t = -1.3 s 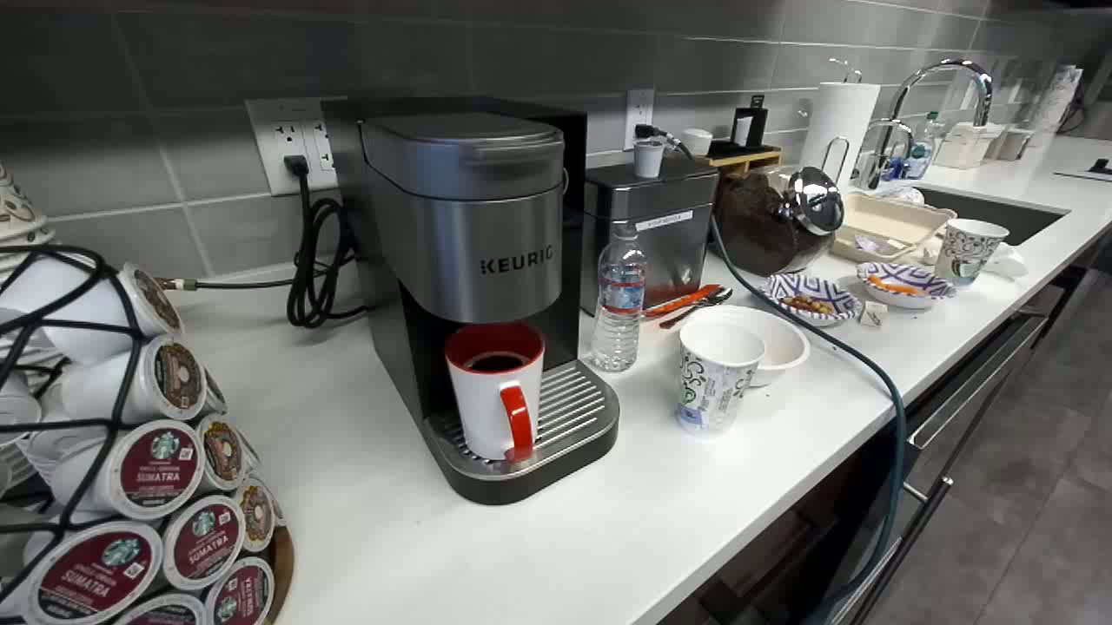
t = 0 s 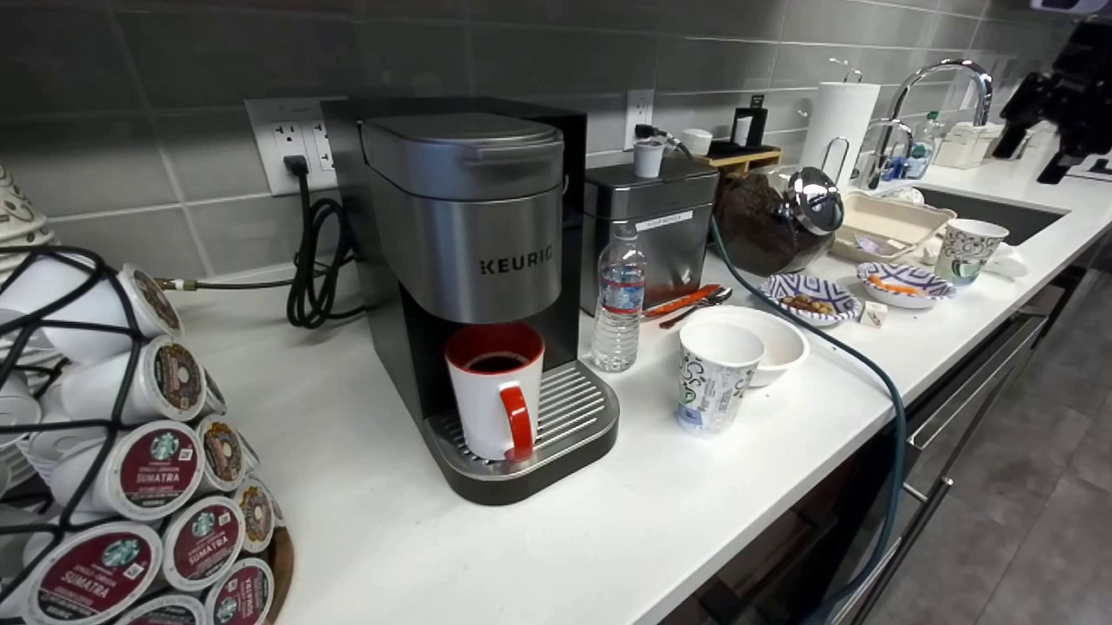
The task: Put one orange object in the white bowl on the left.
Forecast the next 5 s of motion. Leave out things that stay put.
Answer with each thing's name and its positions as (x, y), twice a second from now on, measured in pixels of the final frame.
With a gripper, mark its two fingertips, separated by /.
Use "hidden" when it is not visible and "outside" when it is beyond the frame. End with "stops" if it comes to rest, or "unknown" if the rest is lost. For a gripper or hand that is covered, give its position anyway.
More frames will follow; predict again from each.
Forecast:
small orange food piece: (893, 288) (893, 288) (893, 288) (893, 288) (893, 288) (893, 288) (893, 288) (892, 279) (890, 259) (888, 238) (882, 234)
gripper: (1007, 157)/(1049, 182) (971, 172)/(1011, 194) (938, 218)/(967, 236) (908, 249)/(930, 266) (901, 273)/(913, 285) (897, 288)/(900, 291) (896, 290)/(903, 297) (895, 287)/(898, 290) (921, 242)/(926, 244) (905, 238)/(916, 237) (886, 244)/(898, 243)

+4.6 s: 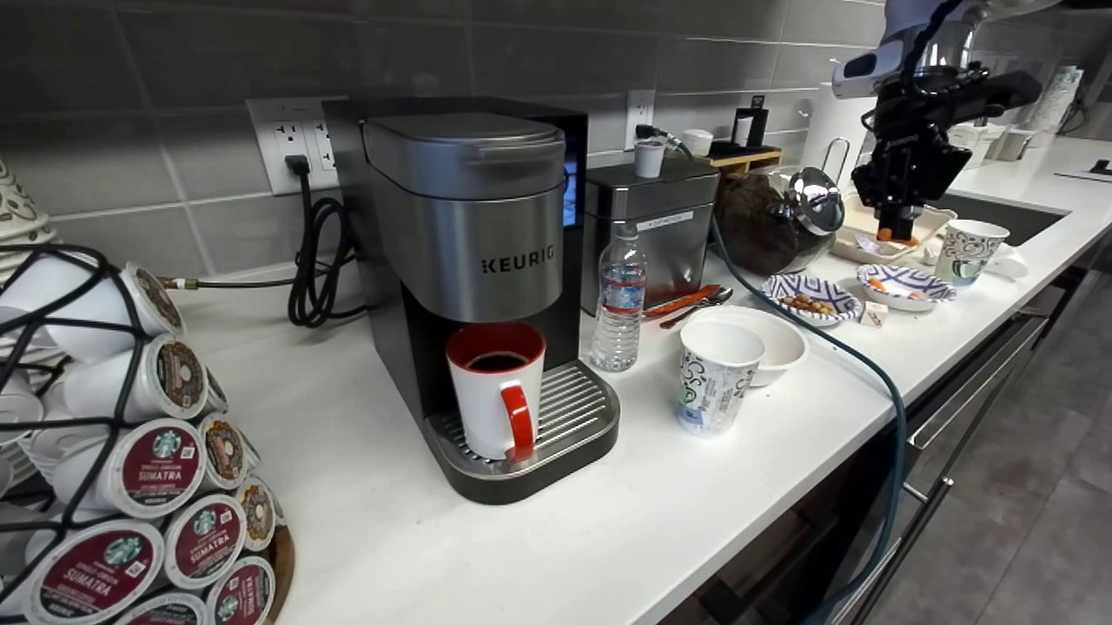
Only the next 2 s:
small orange food piece: (888, 234) (874, 237) (777, 279) hidden hidden
gripper: (891, 242)/(902, 241) (882, 244)/(893, 243) (782, 284)/(788, 285) (748, 325)/(752, 328) (740, 307)/(753, 319)

